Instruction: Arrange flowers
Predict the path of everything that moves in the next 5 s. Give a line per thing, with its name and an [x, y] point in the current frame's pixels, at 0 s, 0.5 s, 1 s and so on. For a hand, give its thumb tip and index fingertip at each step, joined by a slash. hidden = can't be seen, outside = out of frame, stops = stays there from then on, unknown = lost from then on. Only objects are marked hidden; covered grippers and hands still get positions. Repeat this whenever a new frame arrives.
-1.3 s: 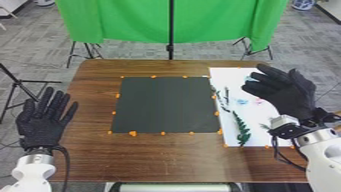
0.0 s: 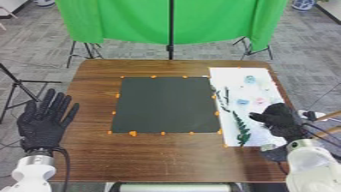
green fern leaf: [241, 129] [241, 129] [241, 129] [240, 129] [240, 129] [239, 129] [226, 113] hidden [143, 113] [139, 115] [137, 117]
left robot hand: [77, 105]/[69, 97] [76, 106]/[68, 98] [75, 108]/[67, 100] [74, 109]/[66, 101] [74, 110]/[66, 102] [75, 110]/[66, 102] [75, 111]/[66, 103] [80, 111]/[72, 103] [85, 110]/[78, 102] [91, 109]/[84, 101] [94, 109]/[87, 101]
right robot hand: [250, 115]/[264, 114] [246, 120]/[258, 114] [242, 125]/[252, 115] [238, 131]/[246, 116] [239, 129]/[246, 115] [240, 127]/[247, 114] [227, 111]/[233, 99] [189, 98]/[194, 84] [154, 101]/[159, 87] [137, 111]/[141, 97] [134, 114]/[139, 100]

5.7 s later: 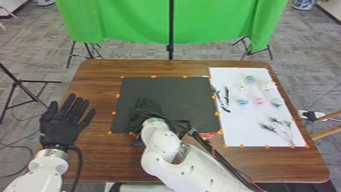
branched sprig with small buds: [279, 130] [279, 130] [279, 130] [279, 130] [279, 131] [279, 132] [266, 127] [234, 115] [201, 103] [174, 102] [157, 116]
left robot hand: [94, 109]/[87, 101] [93, 110]/[86, 101] [88, 110]/[80, 102] [81, 109]/[73, 101] [81, 109]/[73, 101] [81, 109]/[73, 101] [84, 108]/[75, 100] [91, 106]/[83, 98] [98, 105]/[90, 97] [102, 103]/[95, 95] [111, 105]/[105, 97]
right robot hand: [132, 113]/[138, 99] [146, 98]/[155, 85] [205, 75]/[217, 67] [281, 92]/[294, 87] [282, 109]/[294, 102] [283, 126]/[294, 116] [271, 130]/[281, 119] [238, 116]/[247, 104] [205, 102]/[213, 89] [177, 100]/[183, 86] [158, 114]/[165, 101]

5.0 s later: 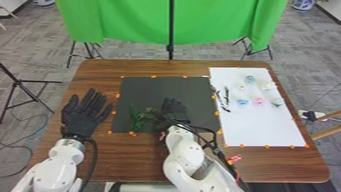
left robot hand: [111, 105]/[105, 97] [110, 108]/[103, 99] [108, 110]/[102, 102] [107, 112]/[101, 104] [106, 114]/[99, 106] [104, 116]/[97, 108] [102, 117]/[95, 109] [101, 118]/[94, 111] [98, 118]/[91, 111] [98, 116]/[90, 109] [99, 115]/[91, 108]
right robot hand: [158, 114]/[165, 101] [158, 115]/[166, 101] [158, 117]/[165, 103] [159, 118]/[163, 105] [158, 121]/[160, 109] [156, 122]/[158, 111] [160, 123]/[162, 111] [159, 123]/[163, 112] [185, 106]/[198, 91] [220, 90]/[232, 75] [215, 95]/[224, 81]

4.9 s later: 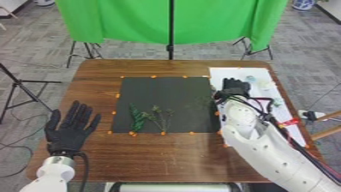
dark green forked sprig: [222, 99] [221, 99] [220, 100] [219, 100] [218, 102] [216, 105] [215, 106] [217, 106] [214, 100] [211, 93] [185, 115]
right robot hand: [215, 95]/[225, 81] [213, 96]/[220, 82] [214, 98]/[222, 83] [215, 95]/[223, 79] [216, 93]/[225, 76] [208, 103]/[222, 90] [209, 104]/[218, 91] [216, 106]/[223, 91] [214, 100]/[221, 85] [209, 92]/[215, 76] [186, 109]/[190, 92]

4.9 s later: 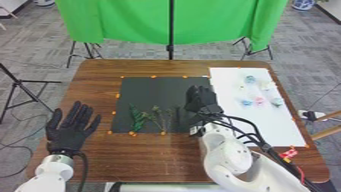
dark green forked sprig: [184, 115] [186, 117] [190, 118] [191, 118] [191, 118] [191, 118] [191, 118] [191, 118] [191, 118] hidden hidden
light blue flower: [247, 102] [247, 102] [247, 102] [247, 102] [247, 102] [247, 102] [244, 101] [241, 99] [228, 92] [160, 87] [118, 98]
left robot hand: [99, 116]/[91, 108] [99, 115]/[91, 108] [99, 115]/[91, 108] [99, 115]/[91, 108] [98, 115]/[90, 108] [95, 114]/[87, 106] [97, 115]/[90, 107] [99, 117]/[92, 109] [99, 118]/[93, 111] [92, 118]/[86, 110] [88, 116]/[82, 108]
right robot hand: [185, 108]/[190, 90] [186, 115]/[190, 99] [191, 118]/[195, 102] [200, 106]/[208, 90] [216, 95]/[227, 80] [261, 89]/[271, 75] [252, 93]/[260, 80] [244, 97]/[250, 84] [228, 95]/[232, 82] [160, 88]/[160, 77] [117, 95]/[113, 86]

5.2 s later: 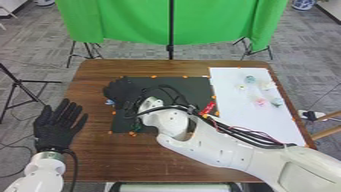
light blue flower: [111, 102] [121, 110] [121, 115] stops
left robot hand: [86, 115]/[81, 107] [90, 116]/[85, 108] [91, 117]/[86, 109] [91, 119]/[86, 111] [89, 121]/[83, 113] [89, 119]/[82, 111] [89, 118]/[82, 110] [92, 120]/[85, 112] [94, 121]/[87, 113] [95, 119]/[88, 111] [97, 116]/[90, 108]
right robot hand: [110, 99]/[105, 90] [120, 108]/[117, 98] [120, 112]/[116, 101] [130, 97]/[128, 85] [156, 59]/[163, 46] [229, 71]/[237, 57] [253, 94]/[256, 81] [255, 102]/[258, 89] [247, 102]/[251, 89] [216, 98]/[217, 86] [171, 95]/[168, 83]

